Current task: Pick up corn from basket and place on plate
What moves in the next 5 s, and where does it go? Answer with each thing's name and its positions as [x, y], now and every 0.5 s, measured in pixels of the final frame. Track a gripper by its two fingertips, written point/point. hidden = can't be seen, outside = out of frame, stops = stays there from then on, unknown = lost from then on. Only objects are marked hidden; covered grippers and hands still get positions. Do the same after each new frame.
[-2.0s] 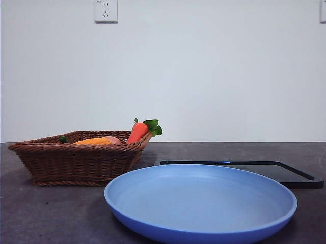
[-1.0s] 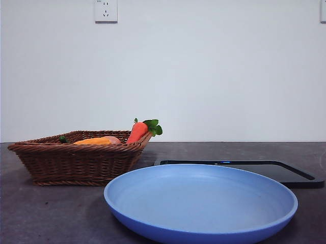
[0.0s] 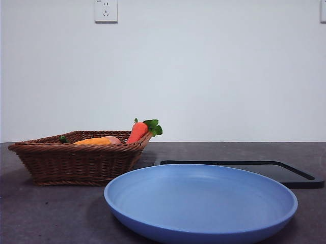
blue plate: [201, 203] [201, 203] [201, 203] [201, 203] [207, 181] [224, 127] [239, 79] [245, 63] [243, 70] [230, 97] [210, 108]
orange corn cob: [94, 145] [94, 145] [94, 145] [94, 145] [94, 145] [94, 145] [94, 145] [96, 145] [102, 131] [116, 76] [156, 78]
left gripper: outside outside [0, 60]/[13, 40] [0, 59]/[13, 39] [13, 63]/[30, 44] [43, 73]/[72, 56] [70, 112]/[101, 103] [82, 144]/[111, 141] [90, 136]/[111, 133] [104, 80]/[130, 73] [145, 80]/[174, 74]
right gripper: outside [319, 81]/[325, 98] [300, 90]/[318, 106] [254, 161]/[279, 174] [254, 166]/[275, 166] [271, 111]/[285, 115] [293, 64]/[304, 70] [302, 49]/[313, 56] [298, 56]/[309, 62] [281, 83]/[290, 87] [260, 100]/[268, 103]

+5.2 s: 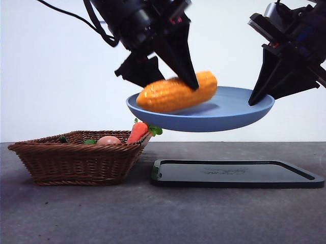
blue plate: [200, 109] [199, 108] [201, 110] [218, 133] [223, 155] [222, 162] stops
orange corn cob: [177, 93] [178, 97] [199, 101] [222, 129] [225, 152] [224, 158] stops
left gripper: [166, 94]/[197, 89] [167, 98]/[203, 94] [167, 71]/[201, 54] [157, 25]/[188, 11] [151, 7]/[181, 0] [146, 11]/[176, 0] [145, 9]/[175, 0] [145, 6]/[176, 0] [149, 2]/[178, 0] outside [70, 9]/[69, 0]
right gripper: [251, 104]/[259, 106] [249, 104]/[257, 106] [254, 103]/[261, 106] [265, 127]/[271, 131] [265, 154]/[271, 157] [261, 140]/[278, 150] [282, 82]/[300, 95] [307, 20]/[324, 35] outside outside [323, 52]/[325, 52]

